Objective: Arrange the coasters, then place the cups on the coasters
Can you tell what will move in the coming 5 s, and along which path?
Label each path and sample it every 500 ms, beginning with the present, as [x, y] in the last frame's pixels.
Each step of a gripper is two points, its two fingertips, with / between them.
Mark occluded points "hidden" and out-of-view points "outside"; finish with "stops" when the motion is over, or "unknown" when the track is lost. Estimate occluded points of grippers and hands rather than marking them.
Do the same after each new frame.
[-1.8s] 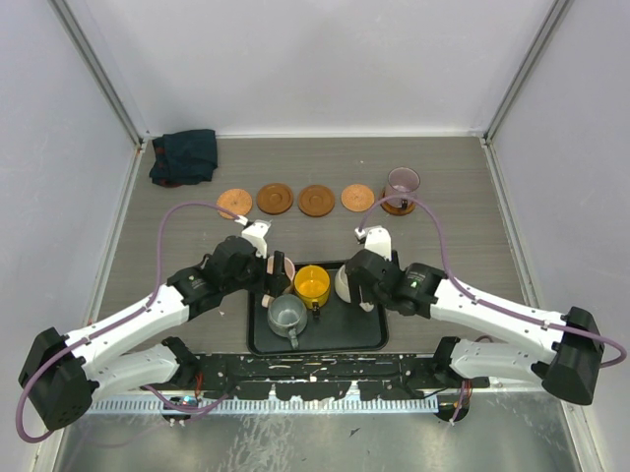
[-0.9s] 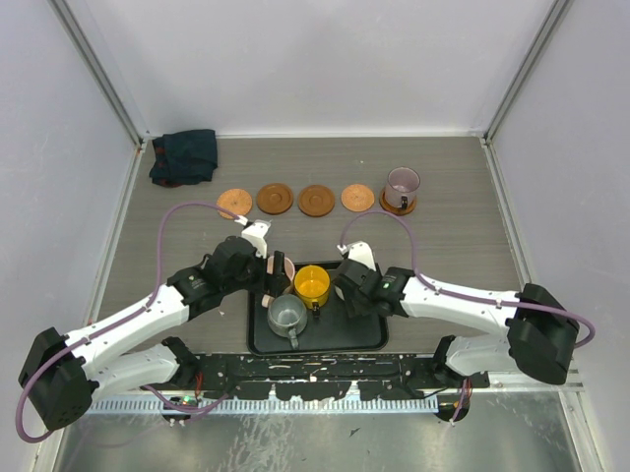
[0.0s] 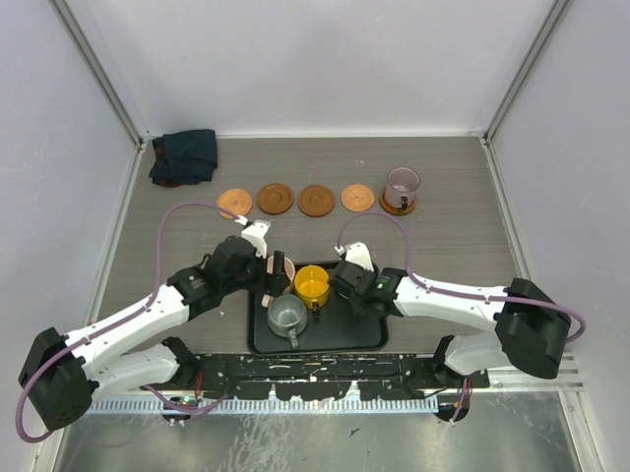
cream mug: [352, 282] [352, 278] [357, 257] [359, 223] [360, 195] [359, 189] stops
robot's right gripper: [360, 302]/[367, 300] [357, 299]/[364, 297] [362, 286]/[368, 284] [365, 239]/[372, 238] [363, 216]/[369, 215] [359, 208]/[365, 207] stops

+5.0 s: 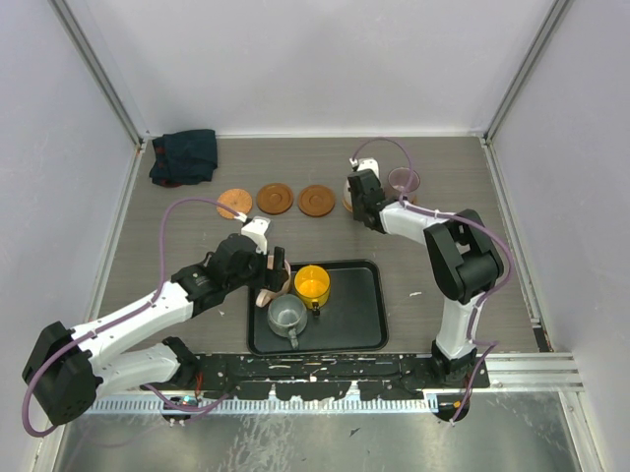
robot's left gripper: [261, 267]/[287, 274] [261, 267]/[287, 274] [261, 267]/[287, 274] [261, 267]/[287, 274] [261, 267]/[287, 274] [261, 267]/[286, 274] [260, 267]/[286, 274] [254, 265]/[281, 273] [249, 268]/[276, 276] [247, 273]/[274, 281] [248, 274]/[274, 281]
robot's right gripper: [360, 211]/[366, 210] [361, 213]/[367, 213] [359, 212]/[365, 211] [356, 210]/[364, 210] [351, 212]/[365, 210] [349, 211]/[376, 209] [356, 199]/[391, 200] [351, 225]/[381, 222] [314, 279]/[342, 269] [313, 308]/[337, 297] [310, 312]/[331, 302]

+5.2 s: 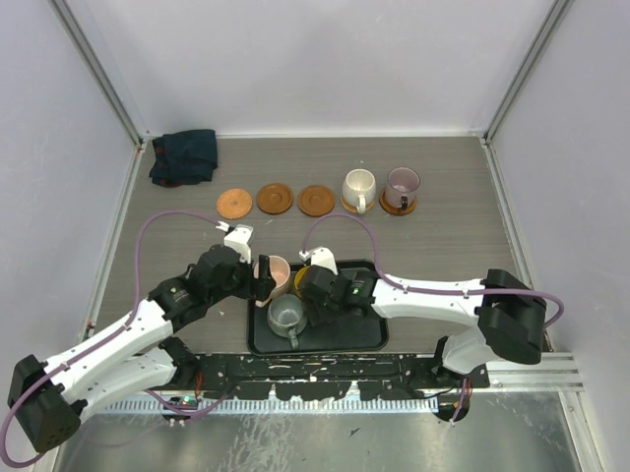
yellow mug: [312, 286] [312, 285] [312, 284] [312, 283] [311, 283] [311, 282] [311, 281] [311, 281] [312, 273] [310, 238] [309, 205]
robot's right gripper: [313, 314]/[332, 305] [319, 312]/[337, 305] [316, 312]/[332, 306] [315, 310]/[328, 305] [320, 310]/[325, 308] [316, 310]/[327, 305] [315, 308]/[326, 303] [318, 305]/[323, 303] [321, 299]/[326, 297] [318, 271]/[324, 269] [306, 222]/[311, 221]

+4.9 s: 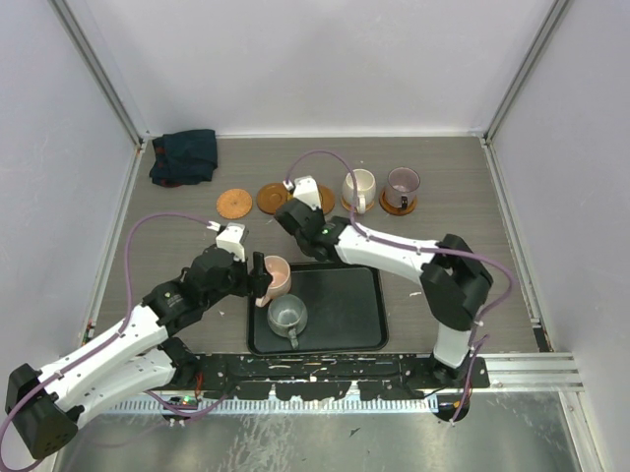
yellow mug: [308, 210] [315, 181] [315, 182] [314, 184] stops
robot's right gripper: [308, 229]/[313, 227] [313, 202]/[318, 201] [320, 201]/[325, 200] [317, 206]/[322, 205] [314, 208]/[318, 208] [313, 212]/[318, 211] [314, 212]/[318, 212] [313, 212]/[318, 211] [313, 212]/[318, 212] [306, 214]/[323, 212] [304, 209]/[326, 208]

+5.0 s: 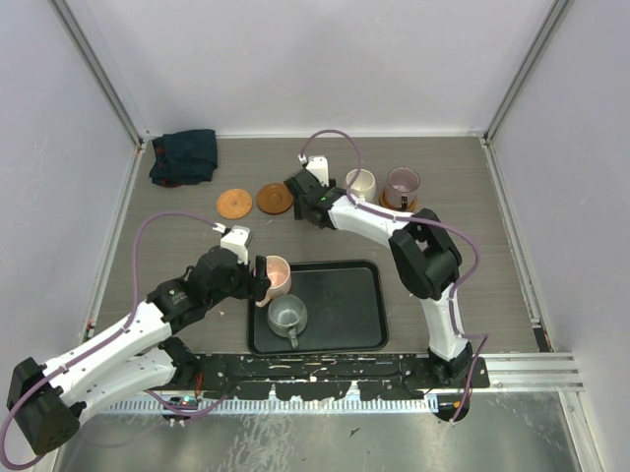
pink mug: [274, 276] [274, 276] [274, 276] [274, 276] [275, 276] [275, 276] [274, 274] [275, 261] [279, 232] [266, 201] [266, 189]
robot's left gripper: [241, 274]/[269, 281] [243, 277]/[271, 284] [247, 288]/[273, 294] [255, 290]/[275, 295] [260, 293]/[278, 297] [265, 296]/[277, 299] [267, 293]/[272, 295] [264, 288]/[268, 289] [271, 254]/[276, 256] [255, 220]/[260, 221] [263, 208]/[267, 208]
robot's right gripper: [305, 211]/[326, 209] [315, 193]/[341, 193] [327, 199]/[353, 199] [325, 208]/[351, 208] [324, 211]/[349, 210] [322, 214]/[347, 213] [324, 218]/[349, 217] [326, 225]/[351, 223] [344, 241]/[350, 240] [335, 240]/[340, 239] [324, 240]/[328, 239]

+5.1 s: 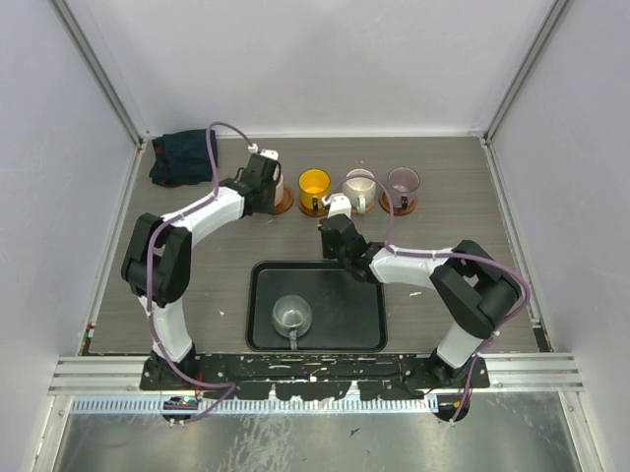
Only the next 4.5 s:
robot's left gripper: [263, 206]/[268, 206] [266, 209]/[271, 209] [268, 205]/[273, 205] [269, 206]/[273, 207] [266, 205]/[276, 206] [262, 204]/[276, 206] [253, 212]/[271, 213] [243, 247]/[264, 251] [258, 286]/[281, 297] [265, 308]/[288, 321]
robot's right gripper: [323, 241]/[327, 240] [320, 246]/[324, 245] [319, 250]/[322, 249] [318, 250]/[322, 249] [318, 251]/[321, 250] [317, 251]/[320, 250] [317, 252]/[320, 251] [312, 250]/[315, 249] [307, 256]/[310, 255] [305, 257]/[308, 256]

